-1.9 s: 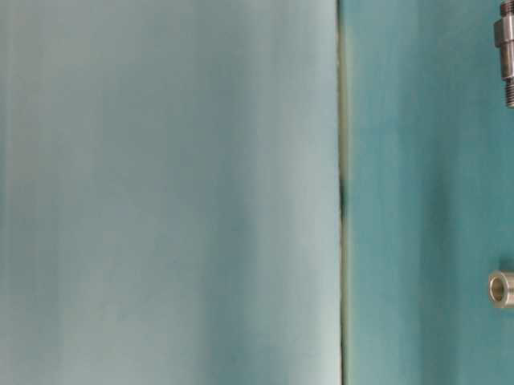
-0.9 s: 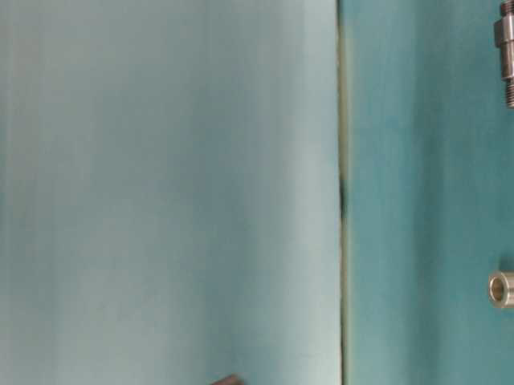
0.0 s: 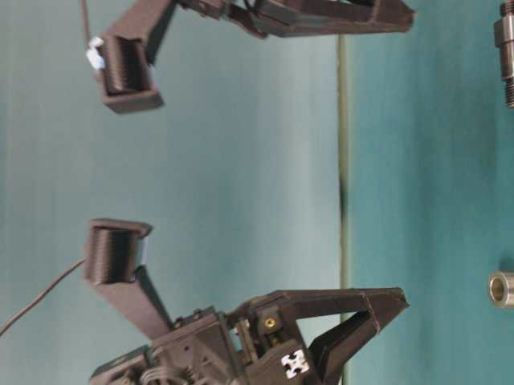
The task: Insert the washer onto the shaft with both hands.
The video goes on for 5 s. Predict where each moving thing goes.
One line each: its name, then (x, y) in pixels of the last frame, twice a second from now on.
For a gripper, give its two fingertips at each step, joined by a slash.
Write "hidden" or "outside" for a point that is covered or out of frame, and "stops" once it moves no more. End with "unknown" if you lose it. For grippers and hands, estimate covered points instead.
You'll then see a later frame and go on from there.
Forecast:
left gripper: (407, 304)/(401, 291) (423, 302)/(410, 289) (467, 298)/(423, 281) (489, 287)/(442, 272) (506, 289)/(457, 275) (511, 293)/(472, 277) (512, 295)/(482, 279) (512, 295)/(483, 278) (512, 295)/(490, 280) (512, 294)/(503, 282) (512, 294)/(508, 283)
right gripper: (415, 15)/(410, 25) (440, 20)/(424, 34) (470, 21)/(418, 52) (495, 21)/(441, 51) (512, 23)/(467, 51) (512, 25)/(480, 52) (512, 27)/(488, 53) (512, 27)/(488, 53) (512, 29)/(493, 50) (512, 29)/(508, 43) (512, 30)/(512, 41)

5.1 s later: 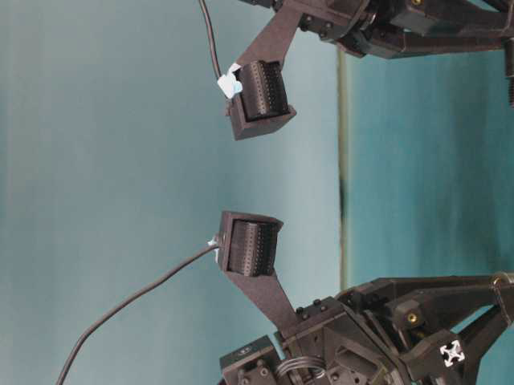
threaded metal shaft: (512, 52) (491, 53) (471, 54) (471, 41) (487, 23) (495, 24) (504, 34) (479, 75) (446, 96) (439, 99) (436, 107)
silver ring washer: (505, 290) (463, 283) (420, 276) (399, 269) (370, 253) (365, 243) (384, 204) (387, 176) (399, 169) (406, 149) (411, 142)
left gripper: (512, 294)/(508, 283) (474, 288)/(465, 276) (433, 281)/(423, 268) (415, 278)/(401, 264) (388, 260)/(371, 250) (381, 247)/(366, 239) (400, 207)/(385, 201) (403, 174)/(388, 172) (415, 166)/(401, 164) (422, 145)/(406, 145) (428, 138)/(412, 140)
right gripper: (512, 30)/(512, 41) (502, 31)/(495, 41) (491, 32)/(477, 42) (493, 19)/(477, 28) (508, 1)/(491, 11) (512, 2)/(498, 12) (512, 12)/(506, 20) (505, 57)/(485, 59) (478, 80)/(458, 77) (470, 84)/(450, 82) (467, 91)/(447, 88)

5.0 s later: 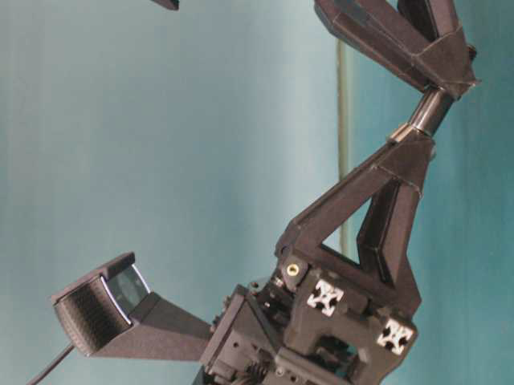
silver ring washer: (411, 142) (412, 135) (415, 122) (422, 115) (429, 108) (429, 112) (432, 110) (434, 111) stops
left gripper: (428, 138)/(412, 140) (428, 131)/(413, 132) (433, 116)/(417, 119) (440, 107)/(423, 111) (447, 99)/(429, 104) (459, 102)/(416, 115) (457, 121)/(412, 131) (384, 238)/(354, 230) (344, 308)/(322, 288) (342, 315)/(320, 294) (343, 315)/(320, 294)

